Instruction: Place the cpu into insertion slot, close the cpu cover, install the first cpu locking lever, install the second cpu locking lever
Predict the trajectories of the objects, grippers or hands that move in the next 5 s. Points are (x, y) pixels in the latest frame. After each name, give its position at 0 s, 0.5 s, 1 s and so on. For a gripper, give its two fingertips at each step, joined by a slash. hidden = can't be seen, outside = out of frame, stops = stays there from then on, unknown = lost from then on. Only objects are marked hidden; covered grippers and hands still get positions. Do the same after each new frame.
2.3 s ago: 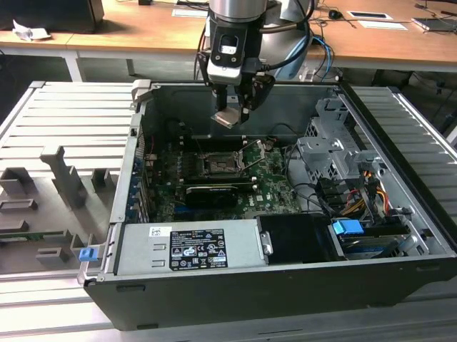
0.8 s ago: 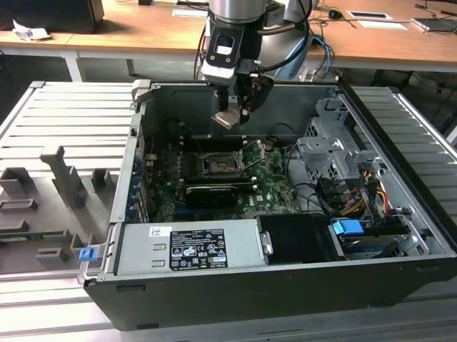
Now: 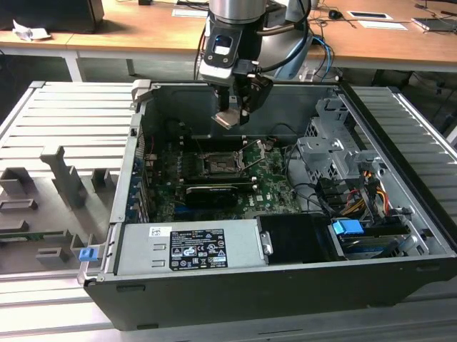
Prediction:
gripper: (241, 126)/(224, 114) (241, 126)/(225, 114) (241, 127)/(225, 114) (241, 128)/(226, 115) (240, 129)/(227, 116) (240, 130)/(227, 117) (240, 132)/(227, 119) (240, 133)/(227, 119) stops

